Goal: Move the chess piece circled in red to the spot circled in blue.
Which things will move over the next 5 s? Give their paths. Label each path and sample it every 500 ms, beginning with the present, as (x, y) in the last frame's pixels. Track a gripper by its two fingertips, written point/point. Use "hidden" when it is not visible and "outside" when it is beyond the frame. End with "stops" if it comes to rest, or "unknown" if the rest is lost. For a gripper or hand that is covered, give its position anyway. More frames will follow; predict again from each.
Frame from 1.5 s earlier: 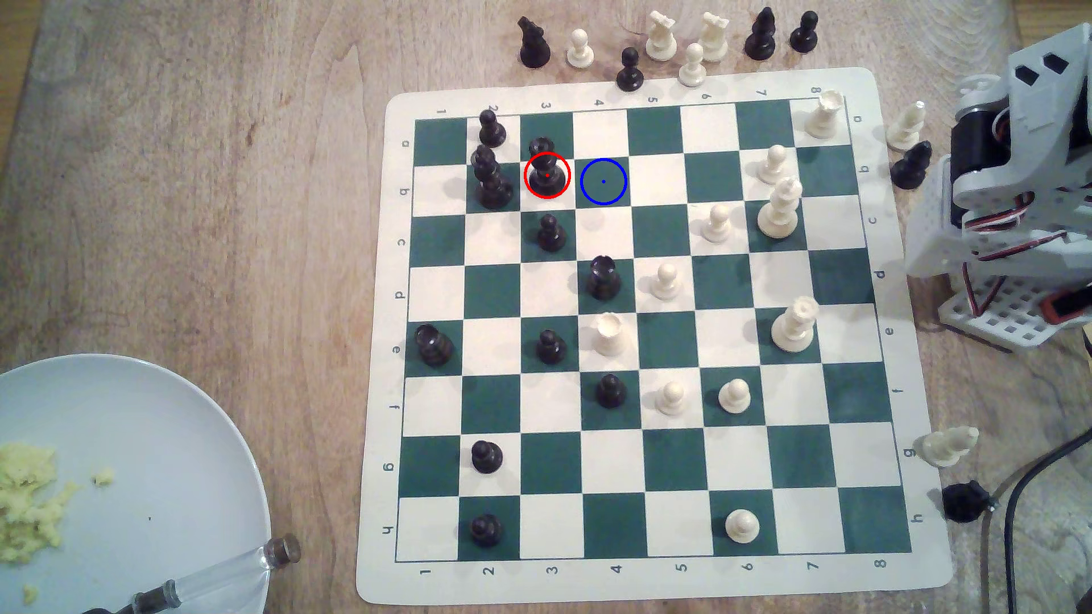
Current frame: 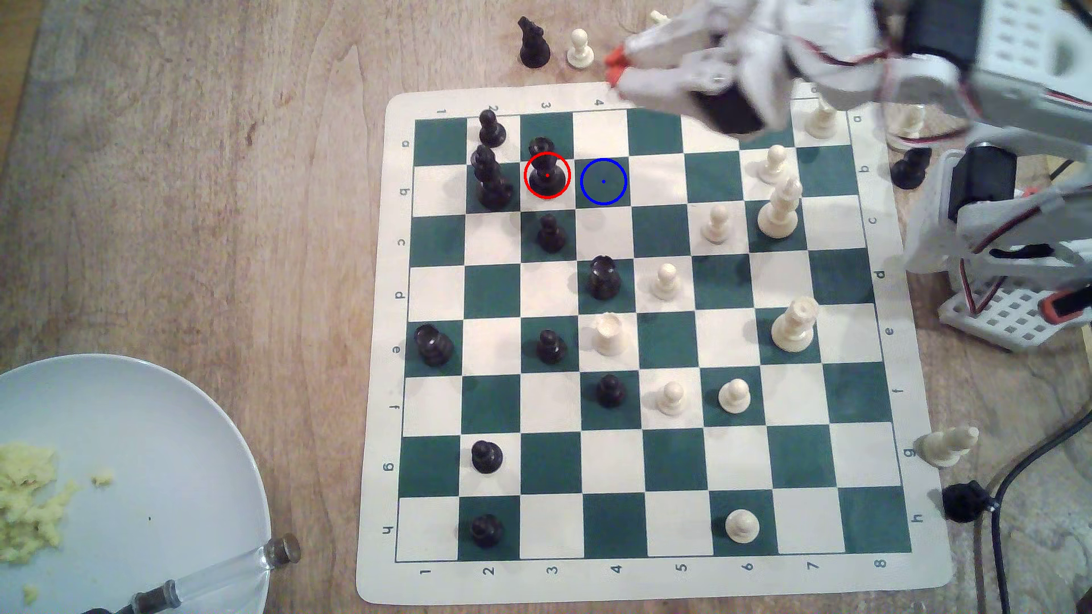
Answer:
black chess queen: (544, 165) (544, 165) (544, 165) (544, 165) (544, 165) (544, 165) (544, 165) (544, 165) (545, 160) (546, 153) (587, 155)
gripper: (601, 75)/(601, 77) (572, 106)/(562, 133) (554, 130)/(544, 159) (558, 149)/(549, 177) (547, 155)/(538, 183) (539, 141)/(531, 167) (540, 155)/(532, 180) (535, 153)/(530, 169) (527, 149)/(524, 159) (542, 148)/(539, 157) (574, 140)/(571, 150)

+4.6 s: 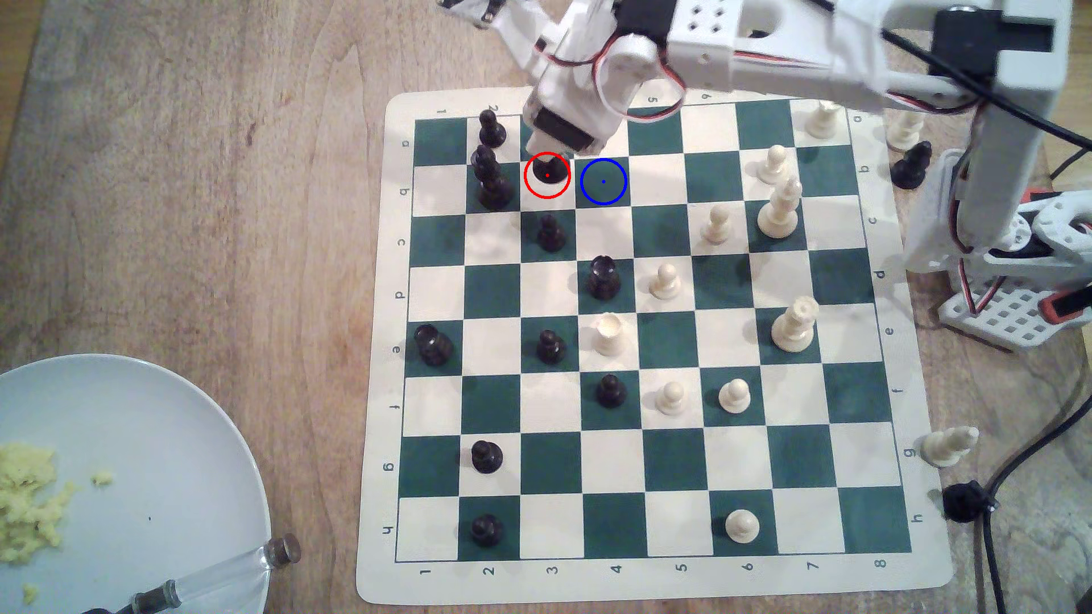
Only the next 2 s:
black chess queen: (546, 152) (589, 158) (600, 167) stops
gripper: (539, 140)/(536, 150) (580, 146)/(577, 155) (581, 150)/(578, 160) stops

